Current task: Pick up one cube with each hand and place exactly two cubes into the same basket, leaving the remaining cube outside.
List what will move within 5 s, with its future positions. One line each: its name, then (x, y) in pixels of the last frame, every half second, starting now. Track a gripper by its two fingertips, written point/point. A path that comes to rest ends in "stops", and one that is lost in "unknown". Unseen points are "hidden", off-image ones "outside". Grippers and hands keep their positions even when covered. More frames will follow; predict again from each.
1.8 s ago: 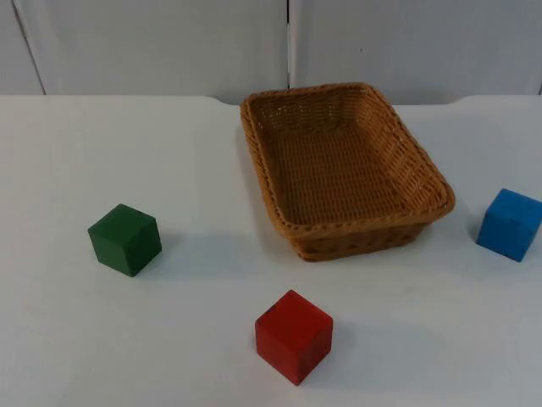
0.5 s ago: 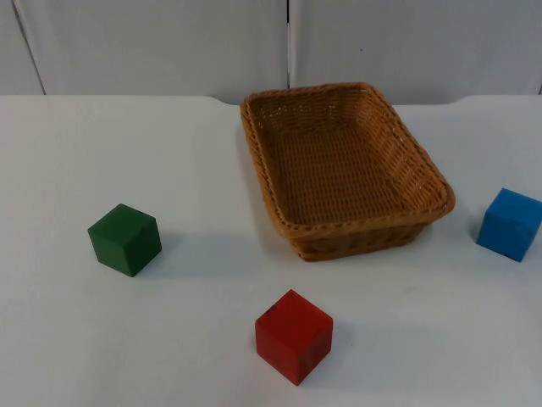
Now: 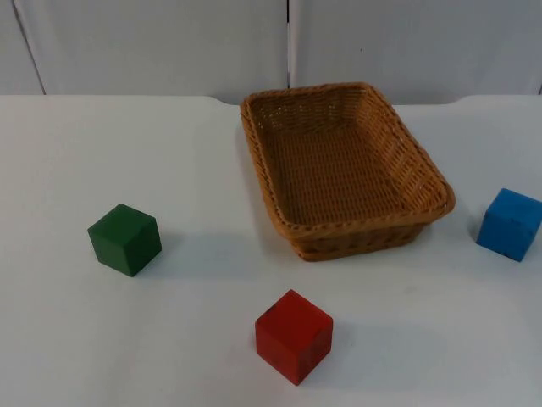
robot's left gripper: outside outside outside outside/(10, 61) outside/(51, 97) (11, 129)/(78, 138) (51, 167)/(109, 185) (86, 210)/(139, 227) (86, 231)/(138, 250) (87, 232)/(138, 250) (97, 239)/(127, 250)
robot's right gripper: outside outside outside outside outside outside (528, 197)/outside (518, 200)/outside (511, 227)/(536, 190) (501, 251)/(521, 222) (505, 246)/(518, 228)

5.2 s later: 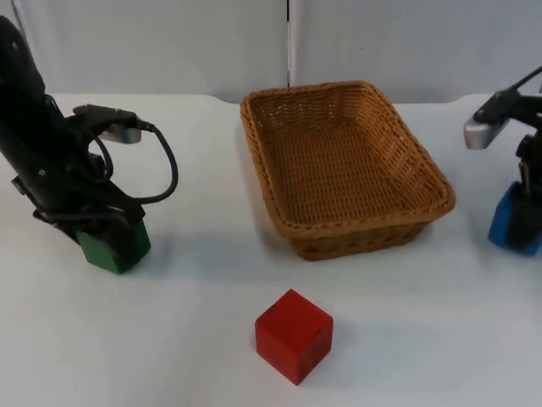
green cube: (113, 237) (99, 129) (81, 64) (91, 63) (125, 59) (202, 76) (281, 122) (327, 159) (335, 182) (337, 188) (347, 196)
blue cube: (522, 219) (540, 100) (540, 61) (540, 56) (538, 48) (479, 47) (393, 59) (354, 89) (340, 110) (336, 115) (329, 130)
robot's left gripper: (98, 244)/(126, 254) (85, 148)/(119, 153) (64, 76)/(101, 80) (65, 75)/(103, 79) (114, 71)/(151, 76) (179, 86)/(215, 94) (274, 114)/(307, 127) (322, 156)/(350, 176) (320, 188)/(347, 210) (320, 187)/(347, 208) (314, 180)/(359, 213)
robot's right gripper: (516, 240)/(528, 220) outside outside outside outside (466, 60)/(494, 46) (361, 73)/(387, 67) (340, 97)/(365, 92) (327, 119)/(351, 114) (325, 124)/(349, 119) (320, 123)/(353, 117)

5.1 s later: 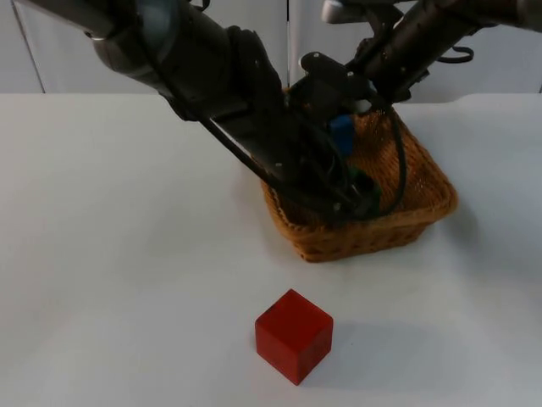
robot's left gripper: (313, 179)/(360, 212) (324, 76)/(379, 110) (325, 10)/(386, 43) (315, 11)/(376, 44) (229, 20)/(291, 52) (204, 30)/(268, 63) (188, 6)/(258, 35) outside/(203, 11) outside outside outside
robot's right gripper: (320, 119)/(353, 113) outside outside outside outside outside outside outside outside outside outside

